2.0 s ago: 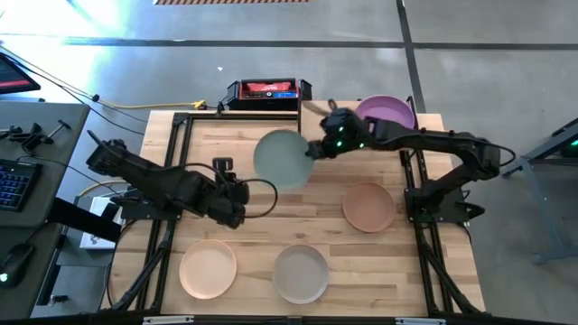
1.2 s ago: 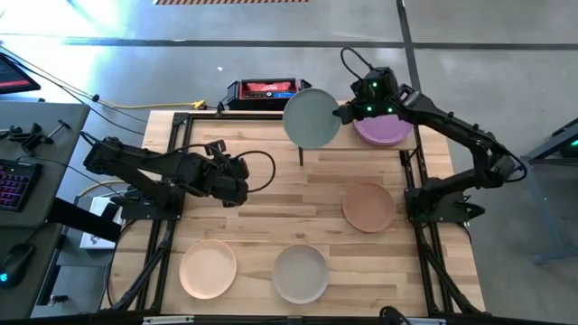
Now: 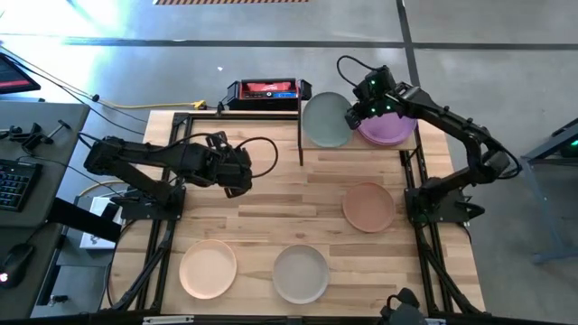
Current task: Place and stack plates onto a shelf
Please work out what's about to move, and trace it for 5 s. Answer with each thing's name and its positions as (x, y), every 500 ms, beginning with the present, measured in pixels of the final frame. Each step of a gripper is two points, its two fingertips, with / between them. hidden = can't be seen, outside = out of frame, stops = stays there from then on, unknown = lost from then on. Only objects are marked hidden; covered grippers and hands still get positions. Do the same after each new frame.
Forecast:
robot's left gripper: (237, 154)/(240, 162) (237, 152)/(240, 160) (237, 152)/(240, 160) (237, 152)/(240, 161) (236, 162)/(240, 170) (234, 168)/(239, 175) (227, 167)/(232, 174) stops
robot's right gripper: (349, 111)/(349, 111) (353, 109)/(353, 109) (352, 110)/(352, 110) (349, 109)/(353, 106) (352, 112)/(355, 110) (360, 177)/(363, 173) (359, 223)/(361, 218) (357, 228)/(359, 224) (356, 231)/(359, 227) stops

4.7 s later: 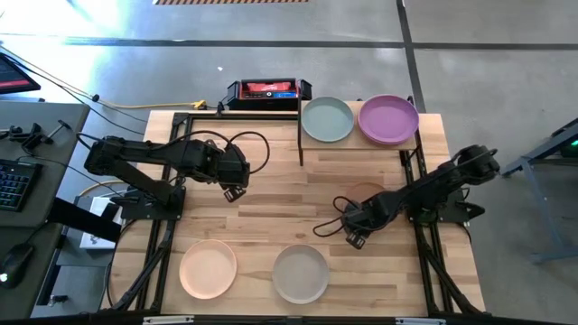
terracotta plate: (368, 207) (358, 200) (348, 194) (339, 166) (330, 133) (327, 117) stops
robot's right gripper: (358, 231)/(359, 229) (357, 227)/(357, 227) (349, 214)/(349, 214) (342, 176)/(342, 176) (337, 147)/(337, 147) (334, 140)/(334, 140) (334, 135)/(334, 135) (335, 136)/(335, 136) (336, 138)/(336, 135) (337, 134)/(337, 129) (334, 132)/(334, 128)

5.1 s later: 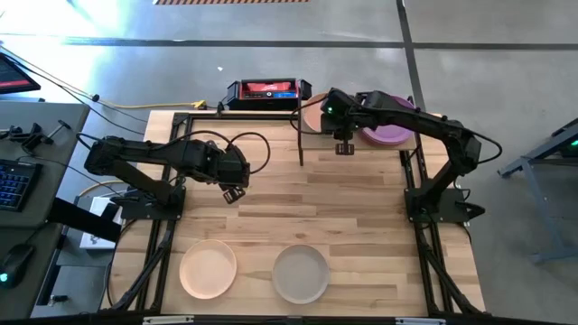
robot's left gripper: (228, 169)/(233, 176) (228, 169)/(233, 176) (228, 168)/(233, 175) (228, 168)/(233, 175) (228, 168)/(233, 175) (228, 168)/(233, 175) (228, 168)/(233, 175) (229, 168)/(233, 175) (226, 175)/(231, 182) (213, 207)/(217, 214) (208, 228)/(210, 235)
robot's right gripper: (334, 132)/(334, 128) (333, 134)/(333, 130) (334, 137)/(334, 134) (335, 136)/(335, 136) (336, 137)/(336, 137) (338, 136)/(338, 135) (338, 139)/(338, 134) (338, 141)/(338, 136) (342, 135)/(343, 129) (330, 146)/(331, 140) (331, 152)/(331, 145)

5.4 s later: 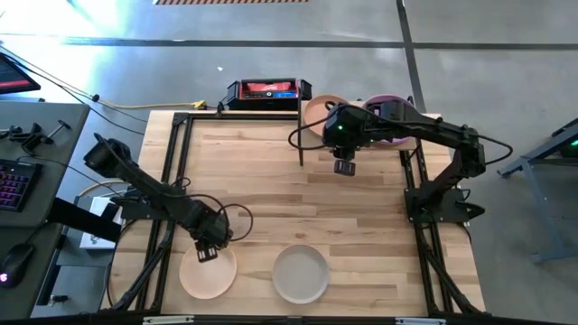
pale peach plate: (208, 269) (208, 269) (208, 269) (208, 269) (208, 269) (214, 266) (230, 251) (249, 223) (267, 195) (275, 180) (277, 175)
robot's left gripper: (205, 236)/(206, 243) (204, 237)/(205, 245) (204, 236)/(206, 244) (206, 235)/(208, 243) (208, 237)/(209, 243) (208, 240)/(208, 240) (221, 227)/(221, 227) (243, 198)/(243, 198) (254, 169)/(254, 169) (253, 163)/(253, 163) (255, 160)/(255, 161)
robot's right gripper: (331, 152)/(331, 145) (330, 151)/(331, 145) (329, 151)/(330, 145) (329, 151)/(330, 145) (329, 151)/(330, 145) (329, 151)/(330, 145) (328, 159)/(330, 153) (328, 161)/(330, 156) (324, 157)/(326, 151) (318, 153)/(321, 146) (308, 156)/(313, 148)

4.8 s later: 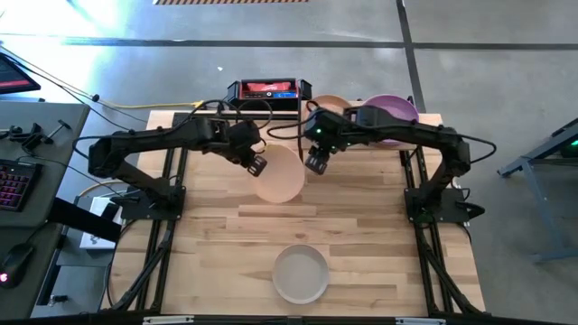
pale peach plate: (276, 173) (279, 176) (284, 173) (288, 173) (291, 176) (304, 179) (314, 159) (327, 116) (335, 101) (333, 106) (331, 111)
robot's left gripper: (253, 159)/(253, 159) (257, 161)/(257, 161) (259, 160)/(259, 160) (263, 159)/(263, 159) (263, 161)/(266, 163) (264, 159)/(269, 163) (259, 152)/(263, 156) stops
robot's right gripper: (311, 152)/(315, 143) (304, 163)/(308, 156) (304, 162)/(307, 156) (308, 158)/(308, 158) (308, 159)/(308, 159) (313, 160)/(313, 160) (330, 139)/(330, 139) (347, 103)/(347, 103) (357, 93)/(357, 93) (351, 99)/(351, 99) (349, 103)/(349, 102)

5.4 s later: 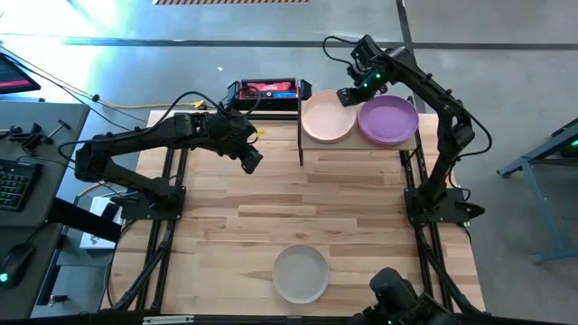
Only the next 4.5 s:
robot's left gripper: (258, 152)/(262, 157) (258, 153)/(262, 157) (258, 153)/(262, 157) (258, 152)/(262, 156) (258, 152)/(262, 156) (258, 152)/(262, 156) (251, 166)/(255, 170) (253, 188)/(256, 193) (234, 203)/(236, 210) (225, 222)/(227, 229)
robot's right gripper: (346, 105)/(350, 103) (354, 109)/(358, 107) (350, 124)/(355, 122) (348, 127)/(353, 124) (345, 131)/(350, 128) (342, 134)/(347, 131) (339, 152)/(343, 148) (334, 192)/(338, 187) (329, 223)/(334, 217) (324, 251)/(329, 246)

